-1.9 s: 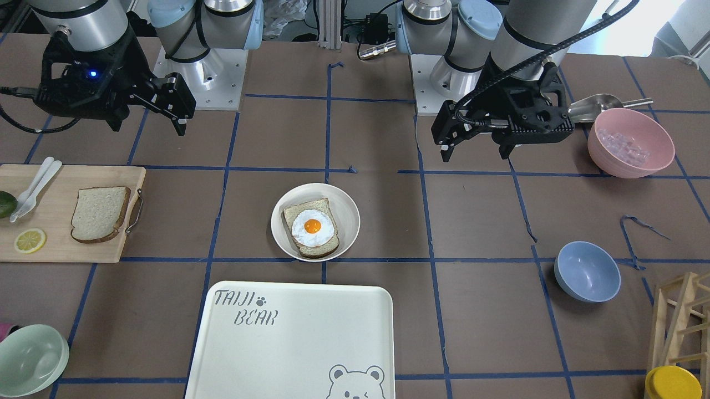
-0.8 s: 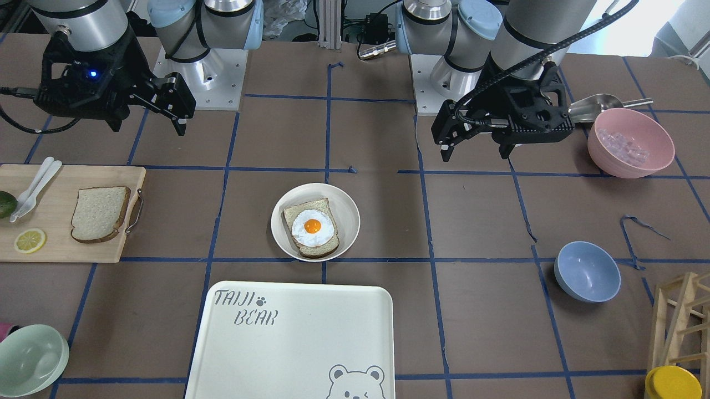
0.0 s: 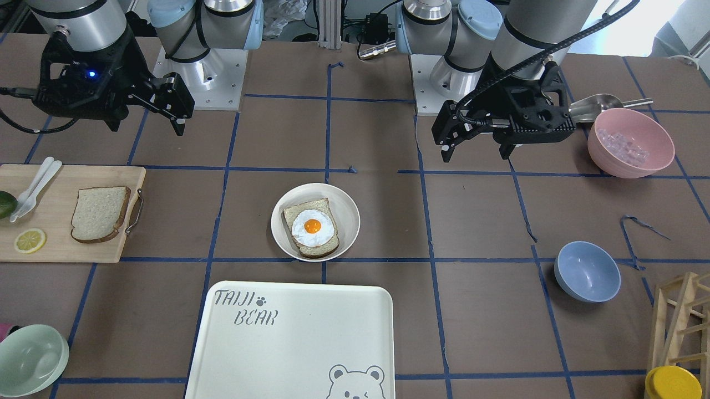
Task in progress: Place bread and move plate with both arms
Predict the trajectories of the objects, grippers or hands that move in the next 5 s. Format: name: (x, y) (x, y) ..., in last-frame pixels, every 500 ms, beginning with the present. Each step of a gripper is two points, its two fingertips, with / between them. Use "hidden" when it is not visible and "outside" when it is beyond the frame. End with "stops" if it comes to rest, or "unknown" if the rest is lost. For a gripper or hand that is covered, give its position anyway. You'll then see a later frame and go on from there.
robot's right gripper: (180, 131)/(120, 127) (179, 131)/(120, 127) (172, 132)/(110, 130) (177, 143)/(119, 141) (175, 161)/(120, 158) (148, 194)/(99, 188) (127, 213)/(89, 208) (121, 225)/(90, 220) (122, 231)/(94, 226) (119, 234)/(94, 229) (123, 230)/(101, 226)

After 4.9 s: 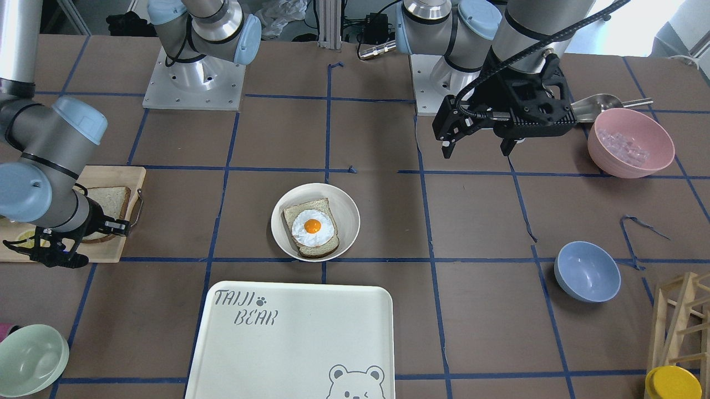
plain bread slice: (100, 214) (98, 212) (97, 211) (97, 202) (99, 192) (191, 197) (287, 202) (298, 213) (310, 223) (317, 227) (318, 227)
robot's right gripper: (122, 231)/(98, 227) (120, 228)/(108, 226) (112, 225)/(108, 224) (103, 210)/(100, 210) (104, 196)/(100, 195) (187, 193)/(183, 192) (288, 202)/(285, 201) (313, 208)/(310, 207) (317, 216)/(314, 214) (337, 229)/(321, 224) (335, 228)/(299, 221)

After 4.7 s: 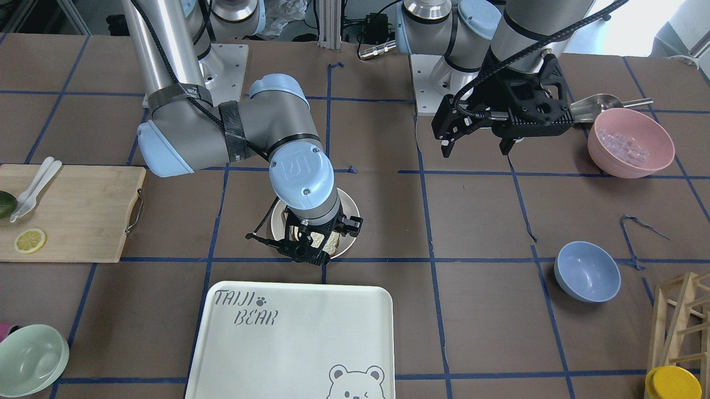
plain bread slice: (318, 227) (318, 227) (318, 227) (318, 227) (318, 227) (320, 227) (324, 226) (328, 225) (330, 227) (332, 233) (337, 248)
round white plate: (315, 222) (315, 222) (315, 222) (315, 222) (315, 222) (316, 222) (319, 221) (322, 221) (323, 222) (324, 229) (329, 243)
bread slice with fried egg: (312, 227) (312, 227) (312, 227) (312, 227) (312, 227) (313, 227) (316, 227) (319, 226) (320, 228) (322, 235) (325, 250)
robot's left gripper: (500, 150)/(447, 153) (500, 151)/(447, 153) (493, 159)/(441, 162) (465, 195)/(421, 198) (446, 216)/(406, 219) (399, 212)/(361, 216) (386, 215)/(349, 217) (374, 218)/(359, 218) (367, 220)/(365, 221) (365, 219)/(363, 219) (375, 231)/(373, 231)
robot's right gripper: (343, 229)/(315, 221) (304, 223)/(258, 219) (247, 182)/(194, 184) (227, 165)/(170, 169) (196, 152)/(136, 153) (190, 149)/(130, 149) stops

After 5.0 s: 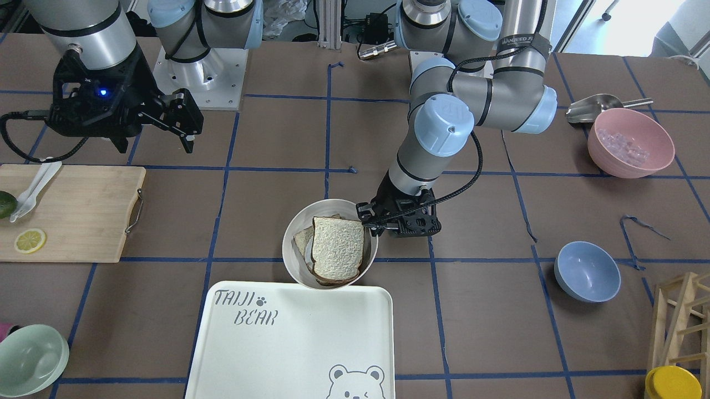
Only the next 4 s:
plain bread slice: (337, 248) (326, 290) (315, 331) (316, 346) stops
round white plate: (330, 244) (318, 285) (306, 326) (304, 341) stops
bread slice with fried egg: (325, 250) (313, 291) (302, 331) (300, 346) stops
robot's left gripper: (375, 232)/(373, 232) (373, 268)/(371, 268) (358, 317)/(356, 317) (356, 335)/(354, 335) (372, 332)/(353, 333) (411, 286)/(367, 289) (433, 204)/(383, 205) (455, 152)/(405, 153) (489, 157)/(437, 159)

